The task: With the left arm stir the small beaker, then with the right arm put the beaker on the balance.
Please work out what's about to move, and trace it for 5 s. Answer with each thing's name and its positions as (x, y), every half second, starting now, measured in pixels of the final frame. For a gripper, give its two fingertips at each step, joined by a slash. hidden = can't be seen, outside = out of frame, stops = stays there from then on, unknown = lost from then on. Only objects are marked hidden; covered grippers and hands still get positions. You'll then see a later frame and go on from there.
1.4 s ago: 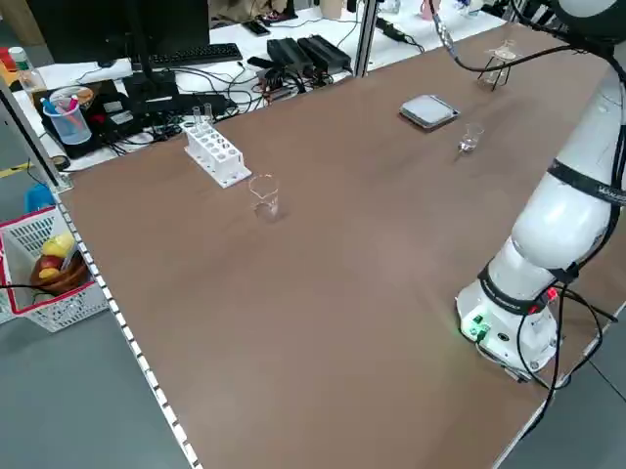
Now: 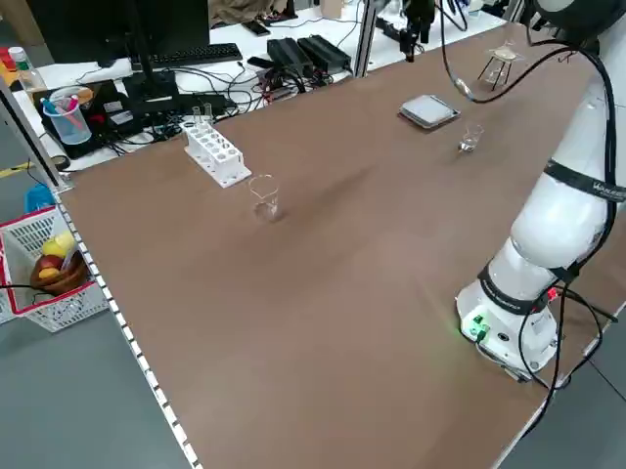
left gripper: (410, 62)/(424, 42) (418, 81)/(432, 62) (426, 101)/(439, 83) (439, 111)/(451, 93) (454, 114)/(466, 97) (466, 126)/(476, 109) (467, 128)/(476, 112) (462, 130)/(471, 116) (462, 128)/(468, 120) stops

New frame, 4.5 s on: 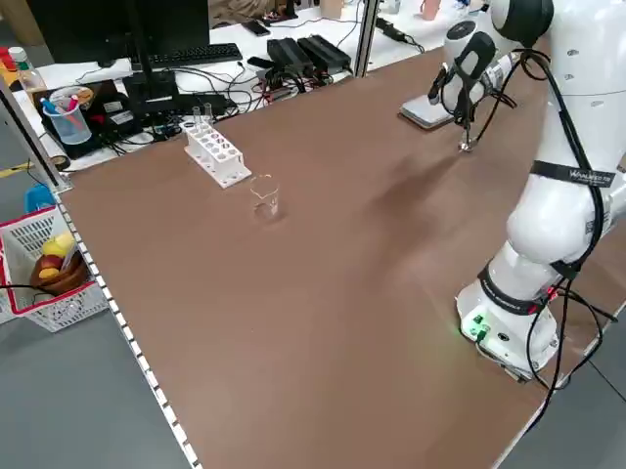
glass stirring rod: (466, 135) (466, 134) (466, 134) (467, 133) (469, 128) (472, 124) (473, 122) (473, 121) (474, 121) stops
left gripper: (463, 126)/(466, 123) (464, 125)/(467, 122) (465, 123)/(468, 121) (466, 122)/(468, 120) (469, 117)/(472, 115) (473, 111)/(476, 109) (474, 109)/(477, 107) (474, 107)/(477, 105) (476, 107)/(479, 106) (479, 110)/(482, 109) (481, 113)/(484, 112)

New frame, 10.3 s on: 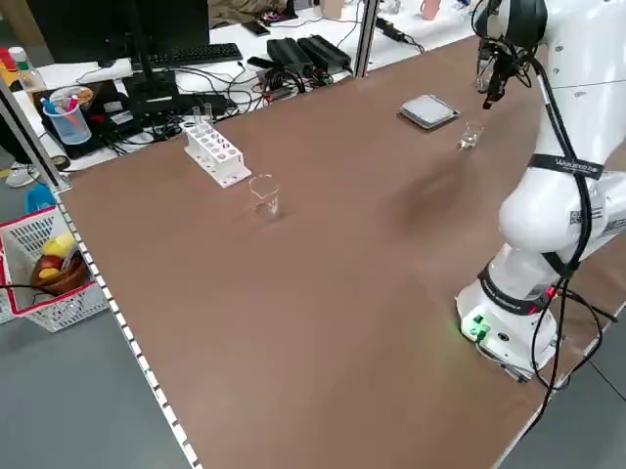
glass stirring rod: (479, 122) (478, 123) (478, 124) (480, 119) (484, 111) (488, 103) (446, 90) (403, 77) (358, 78) (312, 105) (275, 140)
left gripper: (485, 108)/(488, 107) (484, 110)/(487, 109) (484, 111)/(486, 110) (485, 106)/(488, 105) (489, 98)/(492, 97) (493, 89)/(496, 88) (449, 76)/(452, 75) (404, 63)/(407, 62) (356, 63)/(359, 62) (307, 89)/(310, 87) (267, 122)/(271, 120)

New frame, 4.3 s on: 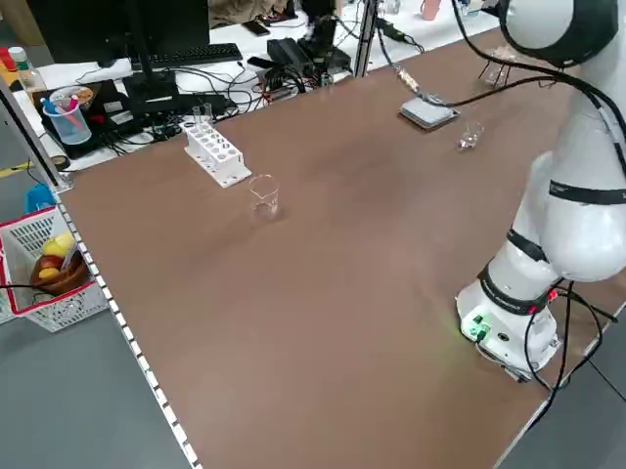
glass stirring rod: (328, 91) (290, 126) (266, 153) (265, 170) (263, 182) (262, 193) stops
left gripper: (323, 75)/(326, 73) (283, 109)/(287, 107) (259, 136)/(262, 134) (257, 153)/(261, 151) (254, 167)/(258, 166) (251, 179)/(255, 178) (251, 183)/(255, 181) (249, 185)/(253, 183) (247, 187)/(251, 185) (244, 186)/(251, 180) (246, 164)/(259, 154)

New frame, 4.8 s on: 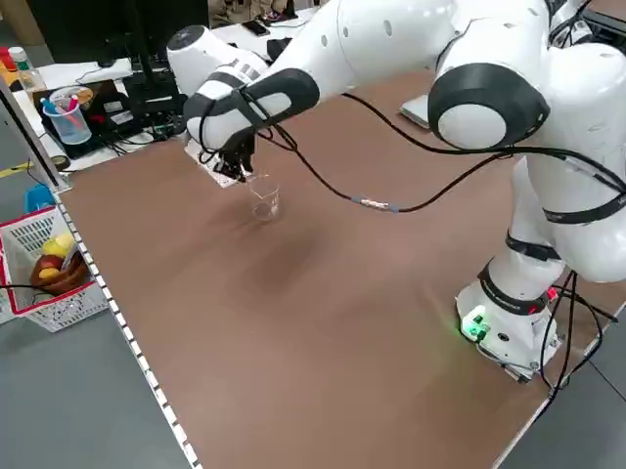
left gripper: (243, 182)/(252, 171) (252, 136)/(269, 128) (261, 91)/(285, 84) (271, 46)/(301, 41) (291, 37)/(322, 27) (306, 31)/(336, 22) (315, 27)/(346, 18) (321, 25)/(351, 14) (324, 22)/(355, 11) (328, 20)/(358, 10) (328, 17)/(359, 7)
right gripper: outside outside outside (477, 116)/(496, 129) (475, 124)/(494, 136) (473, 124)/(491, 137) (470, 124)/(489, 137) (469, 125)/(487, 138) (468, 127)/(483, 139) (466, 129)/(480, 140) (464, 123)/(476, 134)

